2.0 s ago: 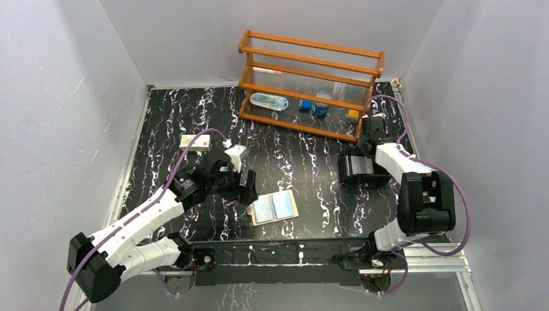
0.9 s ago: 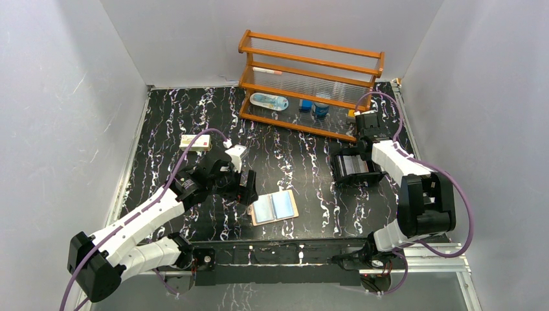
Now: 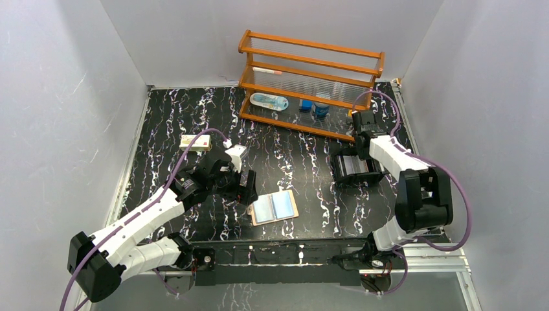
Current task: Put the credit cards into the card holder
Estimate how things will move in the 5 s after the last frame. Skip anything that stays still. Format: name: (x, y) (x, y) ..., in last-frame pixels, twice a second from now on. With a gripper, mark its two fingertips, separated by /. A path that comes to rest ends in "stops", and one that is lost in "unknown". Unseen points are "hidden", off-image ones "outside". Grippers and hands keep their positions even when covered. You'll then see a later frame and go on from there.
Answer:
black credit card: hidden hidden (282, 186) (273, 191) (274, 194) (274, 198) (275, 203) (274, 206) (271, 206) (268, 207) (265, 208)
robot's left gripper: (236, 189)/(257, 197) (245, 194)/(251, 195) (258, 205)/(260, 205) (252, 212)/(254, 212) stops
robot's right gripper: (371, 156)/(371, 156) (338, 144)/(338, 144) (280, 182)/(280, 182) (275, 186)/(275, 186) (276, 189)/(276, 189) (277, 194)/(277, 194) (280, 199)/(280, 199) (274, 201)/(274, 201) (272, 199)/(277, 200) (266, 201)/(270, 202) (265, 204)/(268, 204)

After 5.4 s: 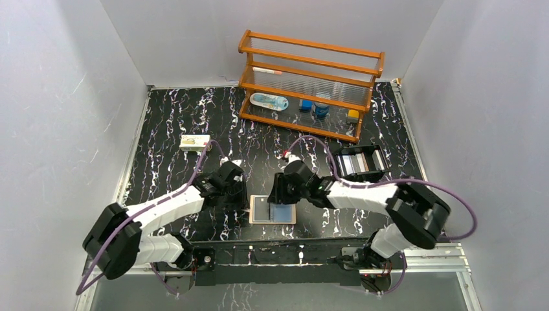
robot's left gripper: (245, 207)/(249, 206) (241, 182)/(256, 184) (234, 183)/(249, 188) stops
robot's right gripper: (268, 199)/(276, 199) (322, 153)/(336, 153) (359, 154)/(375, 157) (354, 160)/(369, 161) (355, 158)/(365, 159) (356, 158)/(361, 159) (359, 158)/(359, 158) (364, 157)/(364, 157) (354, 157)/(365, 158) (354, 158)/(362, 158) (359, 155)/(362, 155)

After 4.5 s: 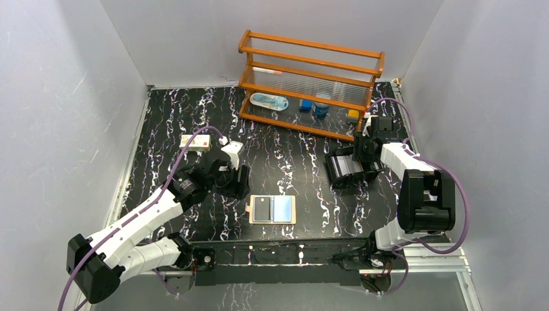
black card storage box: (351, 166) (350, 166) (349, 166) (348, 166) (346, 166) (343, 166) (337, 165) stops
robot's left gripper: (234, 185)/(249, 189) (234, 185)/(249, 189) (234, 185)/(249, 190) (234, 185)/(249, 190) (234, 185)/(249, 190) (234, 185)/(249, 190) (253, 185)/(263, 187) (284, 170)/(292, 170) (290, 170)/(298, 170) (292, 171)/(300, 170) (296, 170)/(304, 170)
robot's right gripper: (353, 158)/(363, 158) (359, 155)/(361, 155) (360, 155)/(361, 156) (357, 157)/(357, 157) (359, 159)/(359, 159) (342, 159)/(357, 159) (347, 157)/(351, 157) (347, 156)/(348, 156) (344, 159)/(346, 159) (345, 156)/(345, 156) (350, 152)/(350, 152)

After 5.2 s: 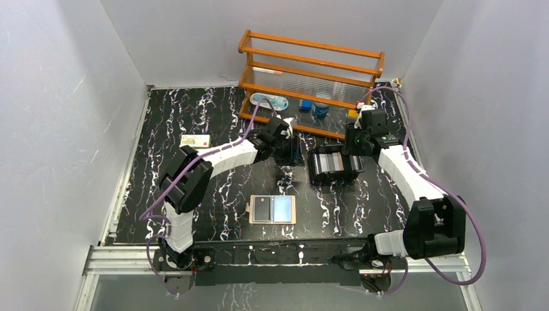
black credit card: hidden hidden hidden hidden hidden hidden hidden hidden (331, 152) (313, 161) (293, 165)
robot's left gripper: (296, 164)/(304, 164) (299, 167)/(305, 167) (303, 167)/(308, 167) (303, 168)/(309, 167) (304, 168)/(309, 168) (304, 168)/(309, 168) (304, 168)/(309, 168) (304, 168)/(309, 168) (297, 148)/(306, 147) (271, 174)/(282, 171) (280, 166)/(287, 162)
robot's right gripper: (343, 150)/(351, 150) (332, 159)/(346, 160) (332, 156)/(339, 157) (332, 156)/(337, 156) (332, 160)/(344, 160) (336, 156)/(342, 156) (338, 154)/(338, 154) (345, 153)/(345, 153) (337, 141)/(337, 141) (305, 163)/(305, 163) (296, 152)/(296, 152)

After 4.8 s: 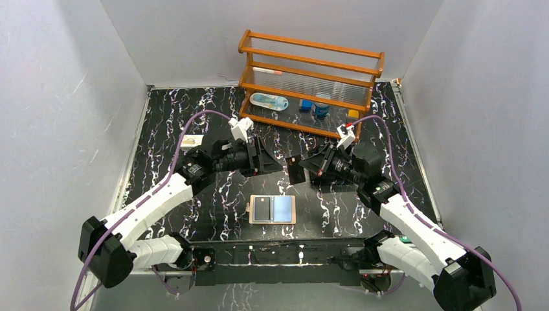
black credit card: (295, 169) (290, 161) (283, 169) (269, 197) (267, 205) (268, 206) stops
robot's left gripper: (272, 170)/(282, 167) (282, 163)/(287, 160) (279, 167)/(280, 167) (264, 199)/(265, 198) (266, 202)/(267, 201) (266, 204)/(267, 203) stops
robot's right gripper: (300, 162)/(300, 162) (295, 153)/(295, 153) (294, 160)/(298, 161) (294, 188)/(303, 191) (287, 206)/(297, 207) stops

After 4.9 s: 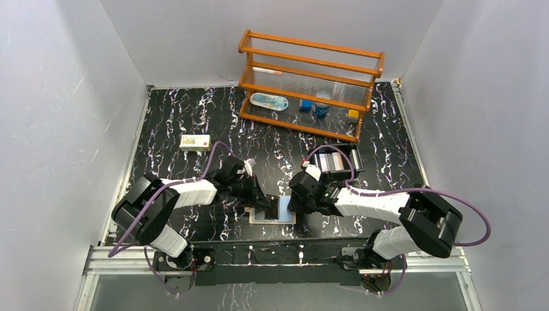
open tan card holder: (272, 210) (271, 209) (269, 209) (269, 209) (266, 208) (261, 206) (258, 206) (257, 206) (259, 207) stops
black credit card: (262, 209) (260, 208) (259, 208) (259, 208) (255, 207) (251, 205) (248, 205) (247, 205) (248, 206) stops
black credit card: (272, 207) (271, 207) (271, 206) (270, 207) (268, 207) (264, 205) (261, 205) (261, 205) (265, 206) (270, 207) (272, 207)
robot's left gripper: (269, 204)/(270, 204) (268, 204)/(274, 201) (266, 204)/(268, 204) (267, 207)/(268, 207) (262, 204)/(272, 202) (256, 202)/(268, 200) (250, 199)/(264, 196) (250, 201)/(264, 198) (254, 200)/(267, 197) (261, 204)/(274, 200) (260, 201)/(274, 198)
robot's right gripper: (288, 207)/(294, 208) (289, 207)/(294, 208) (292, 208)/(297, 208) (291, 207)/(295, 207) (290, 206)/(294, 207) (291, 206)/(294, 207) (290, 207)/(293, 208) (283, 206)/(286, 206) (281, 205)/(284, 205) (278, 204)/(281, 204) (284, 202)/(289, 203)

